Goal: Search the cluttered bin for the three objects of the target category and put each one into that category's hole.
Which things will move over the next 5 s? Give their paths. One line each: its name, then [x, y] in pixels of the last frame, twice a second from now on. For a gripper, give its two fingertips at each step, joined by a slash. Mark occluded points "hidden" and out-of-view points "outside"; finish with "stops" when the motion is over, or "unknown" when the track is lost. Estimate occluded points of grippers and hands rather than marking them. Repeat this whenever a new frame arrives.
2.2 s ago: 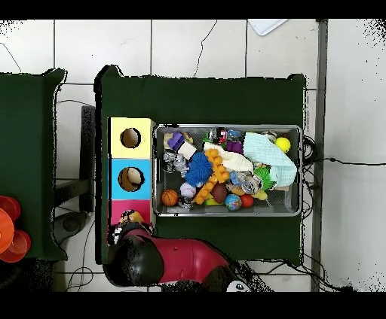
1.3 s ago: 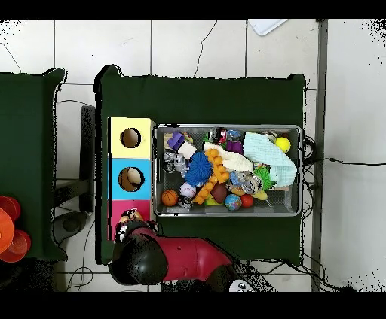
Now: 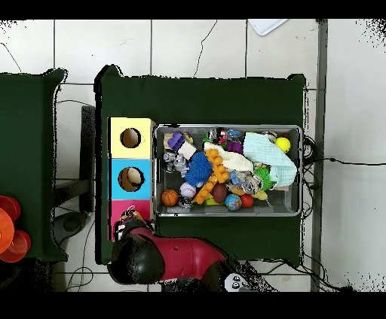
gripper: [134, 216]/[134, 216] [132, 217]/[132, 217] [131, 215]/[131, 215] [131, 212]/[131, 212] [135, 211]/[135, 211] [131, 213]/[140, 212] [131, 215]/[141, 215] [133, 216]/[143, 216] [134, 215]/[145, 214] [142, 211]/[142, 211] [146, 203]/[146, 203]

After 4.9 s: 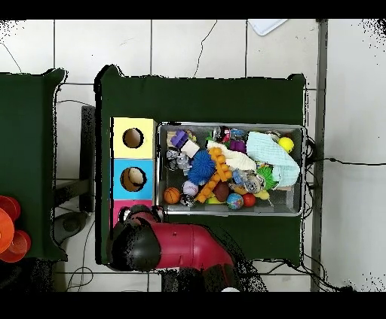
gripper: [145, 204]/[145, 204] [157, 197]/[157, 197] [177, 173]/[177, 173] [201, 159]/[201, 159] [227, 157]/[227, 157] [243, 161]/[243, 161] [248, 166]/[248, 166] [244, 165]/[256, 161] [252, 151]/[264, 147] [257, 142]/[268, 137] [264, 141]/[275, 137]

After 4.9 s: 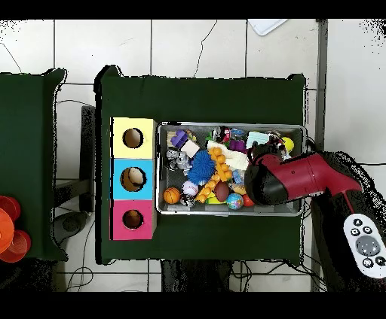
light blue cloth: [274, 158] [274, 158] [274, 158] [274, 158] [274, 158] [274, 157] [273, 157] [271, 157] [261, 157] [240, 157] [222, 158]
cream cloth: [233, 157] [233, 157] [233, 157] [233, 157] [233, 157] [233, 157] [233, 157] [233, 157] [230, 157] [221, 157] [212, 159]
crushed red and black can: [221, 134] [221, 134] [221, 134] [221, 134] [221, 134] [221, 134] [221, 134] [221, 134] [221, 134] [218, 134] [205, 134]
gripper: [262, 141]/[274, 136] [268, 143]/[280, 139] [267, 144]/[278, 140] [265, 155]/[276, 152] [265, 156]/[276, 153] [266, 152]/[277, 148] [266, 150]/[275, 147] [272, 147]/[272, 147] [261, 153]/[261, 153] [232, 151]/[232, 151] [217, 154]/[217, 154]

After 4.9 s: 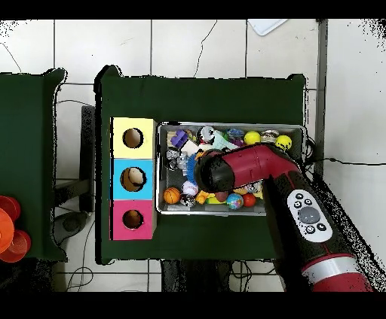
light blue cloth: [222, 157] [221, 162] [214, 170] [197, 184] [187, 194] [186, 195] [177, 193] [165, 191] [172, 189] [195, 183] [194, 185]
cream cloth: [212, 158] [214, 160] [217, 163] [220, 166] [223, 167] stops
gripper: [217, 153]/[217, 153] [222, 156]/[222, 156] [216, 166]/[216, 166] [195, 184]/[195, 184] [185, 196]/[185, 196] [188, 198]/[188, 198] [178, 196]/[178, 196] [164, 192]/[164, 192] [173, 190]/[173, 190] [198, 180]/[205, 179] [207, 173]/[219, 172]

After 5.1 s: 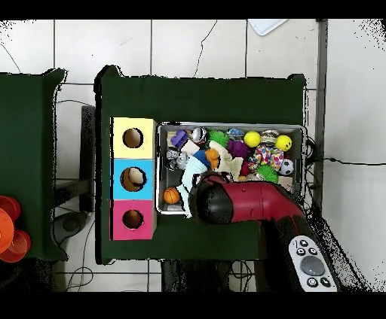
crushed silver can: [255, 183] [255, 183] hidden hidden [255, 183] [255, 183] [258, 184] [256, 185] [257, 188] [258, 190] [259, 192]
gripper: [207, 173]/[220, 172] [217, 170]/[230, 168] [236, 164]/[249, 163] [244, 168]/[256, 166] [243, 178]/[254, 175] [252, 184]/[263, 181] [256, 183]/[267, 180] [252, 181]/[263, 177] [251, 184]/[261, 180] stops

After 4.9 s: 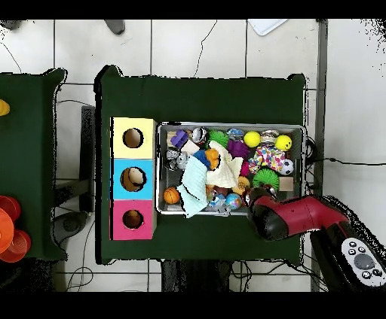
crushed silver can: [258, 191] [264, 196] [269, 198] [273, 199] [277, 200] [286, 200] [291, 199] [291, 198] [290, 194] [284, 186] [279, 179]
green spiky ball: [266, 181] [267, 182] [267, 182] [268, 182] [268, 182] [268, 183] [267, 183] [267, 183] [266, 182] [263, 179] [260, 175]
toy hamburger: [241, 185] [244, 188] [245, 189] stops
gripper: [251, 186]/[262, 182] [254, 191]/[264, 188] [254, 193]/[265, 189] [255, 193]/[266, 190] [256, 195]/[267, 191] [265, 203]/[276, 200] [272, 205]/[282, 201] [272, 203]/[282, 197] [271, 197]/[281, 192] [269, 184]/[277, 177] [265, 175]/[271, 167]

